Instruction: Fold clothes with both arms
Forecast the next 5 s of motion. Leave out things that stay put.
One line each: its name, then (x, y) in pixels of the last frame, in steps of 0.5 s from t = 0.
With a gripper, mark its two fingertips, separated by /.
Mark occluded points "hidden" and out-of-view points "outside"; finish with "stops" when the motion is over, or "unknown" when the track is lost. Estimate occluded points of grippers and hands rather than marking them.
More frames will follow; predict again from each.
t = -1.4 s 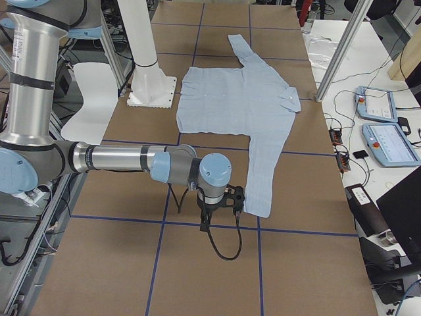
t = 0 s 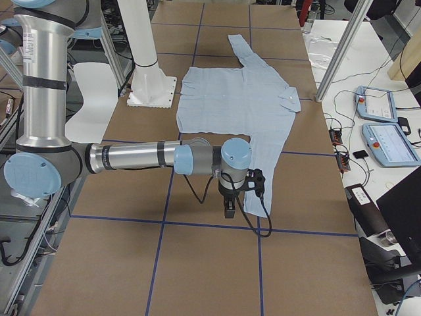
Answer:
robot's right gripper: (226, 191)/(228, 214) (239, 193)/(244, 213) (250, 195)/(254, 215) (252, 191)/(255, 211) (251, 194)/(254, 212) (250, 198)/(253, 215) (249, 202)/(251, 217) (248, 204)/(250, 217) (248, 206)/(249, 216) (248, 208)/(248, 215) (250, 210)/(250, 213)

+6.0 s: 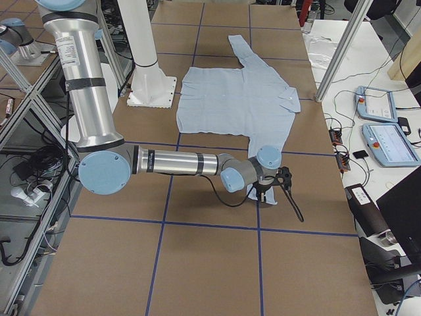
light blue long-sleeved shirt: (243, 109) (242, 105) (240, 101) (238, 99) stops
robot's left gripper: outside outside outside outside outside outside outside (251, 6)/(251, 11) (241, 23)/(242, 28) (233, 29)/(234, 32) (230, 35)/(232, 38)
robot's right gripper: (258, 195)/(258, 195) (270, 147)/(270, 148) (272, 90)/(272, 90) (267, 68)/(267, 68) (264, 66)/(265, 66) (260, 70)/(260, 71) (254, 66)/(258, 73) (253, 63)/(257, 73) (254, 74)/(257, 85) (253, 84)/(255, 96) (252, 86)/(254, 98)

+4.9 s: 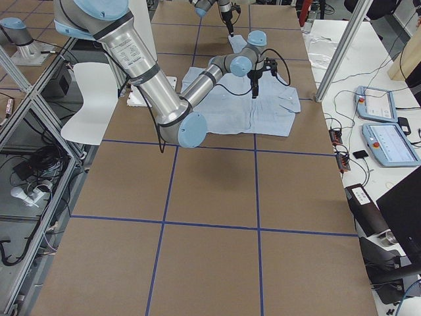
robot's left gripper: (230, 34)/(232, 37) (230, 35)/(231, 38) (229, 35)/(230, 37) (229, 36)/(230, 38) (228, 36)/(229, 38) (228, 36)/(228, 36) (228, 33)/(228, 33) (244, 29)/(244, 29) (255, 41)/(255, 41) (253, 62)/(253, 62) (250, 70)/(250, 70)
robot's right gripper: (252, 86)/(254, 98) (252, 86)/(254, 98) (252, 86)/(254, 99) (252, 86)/(254, 99) (252, 87)/(254, 99) (252, 87)/(254, 99) (253, 91)/(254, 104) (253, 104)/(254, 118) (249, 120)/(253, 134) (250, 126)/(254, 141) (250, 126)/(254, 141)

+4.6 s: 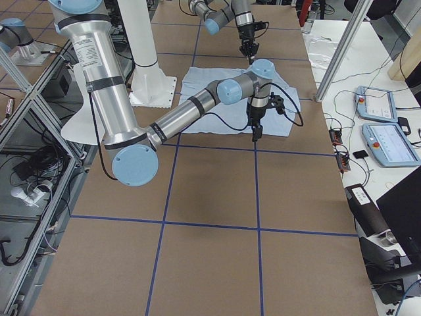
robot's left gripper: (252, 64)/(252, 64) (249, 72)/(249, 72) (250, 88)/(250, 88) (244, 102)/(246, 103) (241, 98)/(248, 99) (242, 82)/(247, 84) (235, 59)/(238, 63) (230, 48)/(231, 52) stops
robot's right gripper: (250, 126)/(254, 141) (250, 126)/(254, 141) (250, 126)/(254, 141) (250, 127)/(254, 141) (249, 123)/(253, 138) (243, 114)/(246, 129) (223, 114)/(225, 128) (203, 121)/(203, 135) (192, 122)/(190, 136) (188, 125)/(187, 137) (185, 125)/(184, 136)

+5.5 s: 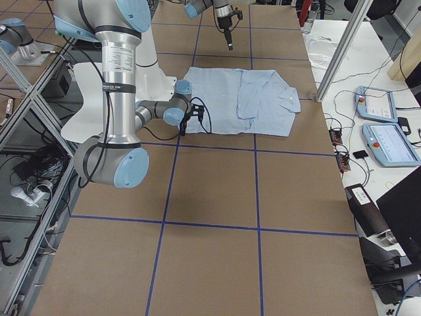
robot's left gripper: (230, 47)/(231, 51) (230, 47)/(231, 51) (230, 47)/(231, 51) (230, 47)/(231, 51) (230, 47)/(231, 51) (230, 47)/(231, 52) (224, 49)/(226, 54) (203, 60)/(205, 66) (195, 65)/(197, 71) (193, 67)/(195, 73) (193, 68)/(194, 73)
robot's right gripper: (184, 126)/(183, 135) (183, 127)/(182, 135) (182, 128)/(182, 134) (182, 129)/(182, 135) (182, 130)/(182, 134) (182, 132)/(182, 132) (185, 127)/(185, 127) (187, 125)/(187, 125) stops

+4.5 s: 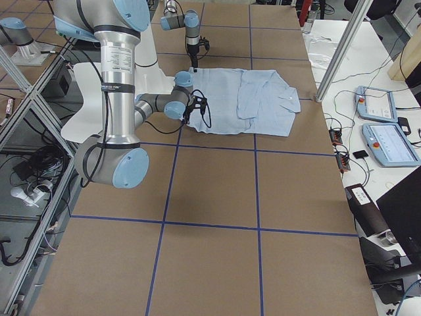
light blue long-sleeved shirt: (237, 101) (238, 101) (238, 101) (238, 101) (239, 101) (240, 101) (241, 101) (242, 101) (244, 101) (248, 100) (253, 100)
robot's left gripper: (193, 67)/(195, 72) (193, 68)/(194, 73) (193, 69)/(194, 72) (193, 69)/(194, 71) (193, 69)/(193, 69) (195, 66)/(195, 66) (200, 65)/(200, 65) (203, 63)/(203, 63) (204, 62)/(204, 62) (211, 58)/(211, 58) (223, 49)/(223, 49)
robot's right gripper: (188, 123)/(188, 123) (188, 123)/(188, 123) (189, 123)/(189, 123) (189, 123)/(189, 123) (191, 123)/(191, 123) (195, 119)/(195, 119) (198, 118)/(198, 118) (201, 118)/(201, 118) (202, 117)/(202, 118) (209, 113)/(209, 113) (223, 107)/(223, 107)

